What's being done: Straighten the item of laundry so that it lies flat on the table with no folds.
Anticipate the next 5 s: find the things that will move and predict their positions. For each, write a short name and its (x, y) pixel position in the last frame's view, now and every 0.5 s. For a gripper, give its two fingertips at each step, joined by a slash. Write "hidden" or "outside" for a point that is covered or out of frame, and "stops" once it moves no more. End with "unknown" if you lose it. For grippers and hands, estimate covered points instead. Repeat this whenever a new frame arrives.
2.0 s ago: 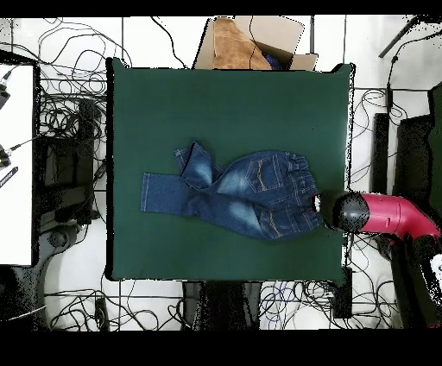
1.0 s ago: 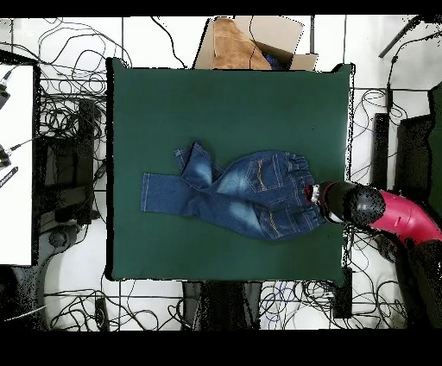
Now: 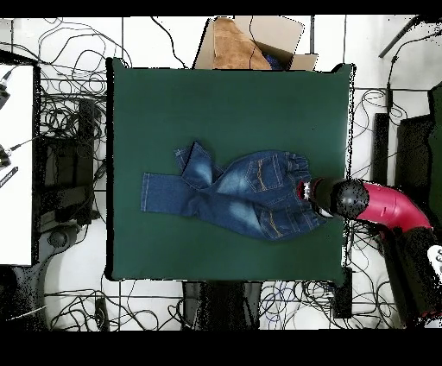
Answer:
blue denim jeans: (242, 194) (242, 194) (242, 195) (242, 195) (242, 195) (243, 195) (243, 195) (244, 195) (247, 195) (253, 195) (260, 193)
gripper: (301, 188)/(313, 188) (304, 186)/(316, 184) (301, 192)/(312, 192) (301, 192)/(312, 192) (301, 191)/(311, 192) (304, 191)/(304, 191) (304, 191)/(304, 191) (307, 194)/(307, 194) (316, 197)/(317, 197) (329, 197)/(329, 197) (340, 193)/(340, 193)

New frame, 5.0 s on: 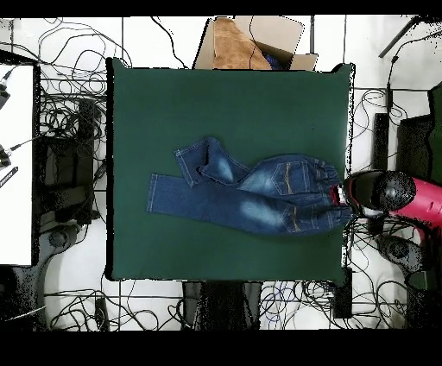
blue denim jeans: (260, 193) (266, 193) stops
gripper: (339, 194)/(339, 194) (350, 192)/(351, 192) (352, 192)/(353, 192) (352, 192)/(352, 192) (346, 194)/(358, 190) (346, 194)/(358, 190) (333, 193)/(346, 189) (307, 188)/(320, 184) (272, 175)/(285, 174) (247, 176)/(260, 177) (229, 177)/(241, 179)

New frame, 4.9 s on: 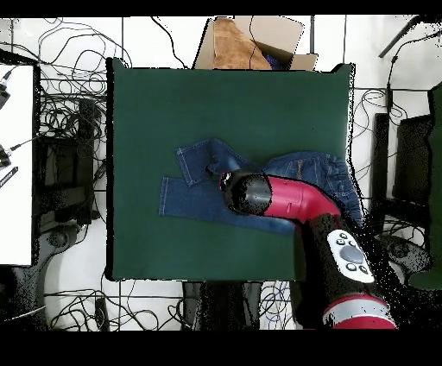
gripper: (234, 180)/(247, 181) (224, 177)/(237, 179) (224, 192)/(237, 194) (232, 198)/(244, 199) (238, 200)/(251, 200) (245, 190)/(258, 186) (233, 172)/(243, 164) (221, 175)/(230, 166) (215, 183)/(224, 174) (211, 190)/(220, 182) (209, 194)/(218, 185)

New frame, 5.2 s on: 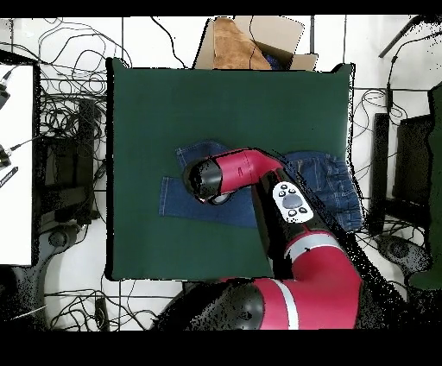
gripper: (208, 194)/(217, 185) (212, 189)/(212, 189) (211, 186)/(211, 186) (210, 177)/(210, 177) (209, 161)/(209, 161) (204, 168)/(204, 168) (201, 179)/(201, 179) (193, 184)/(203, 177) (193, 182)/(203, 174) (193, 162)/(203, 154) (191, 151)/(202, 143)

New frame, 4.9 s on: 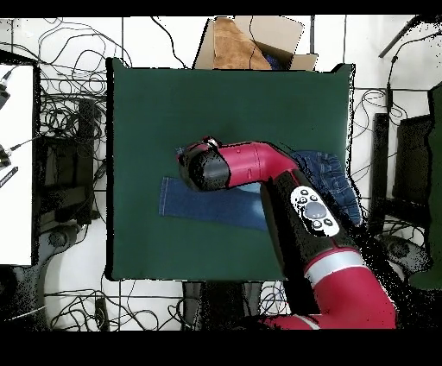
gripper: (192, 152)/(203, 144) (189, 148)/(189, 148) (181, 148)/(181, 148) (187, 147)/(187, 147) (198, 151)/(198, 151) (202, 162)/(202, 162) (203, 163)/(203, 163) (204, 162)/(204, 162) (204, 161)/(204, 161) (203, 159)/(203, 159) (196, 147)/(196, 147)

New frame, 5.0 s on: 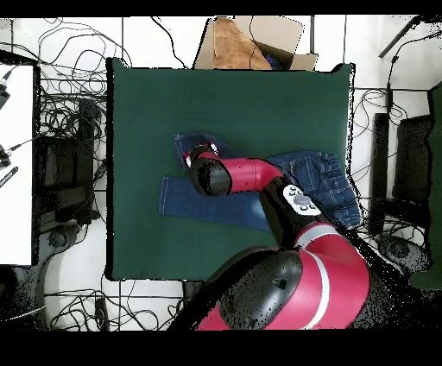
gripper: (194, 144)/(194, 144) (174, 142)/(174, 142) (173, 141)/(173, 141) (173, 140)/(173, 140) (166, 149)/(166, 149) (158, 167)/(158, 167) (156, 170)/(156, 170) (155, 178)/(155, 178) (163, 178)/(163, 178) (165, 180)/(165, 180) (153, 185)/(153, 185)

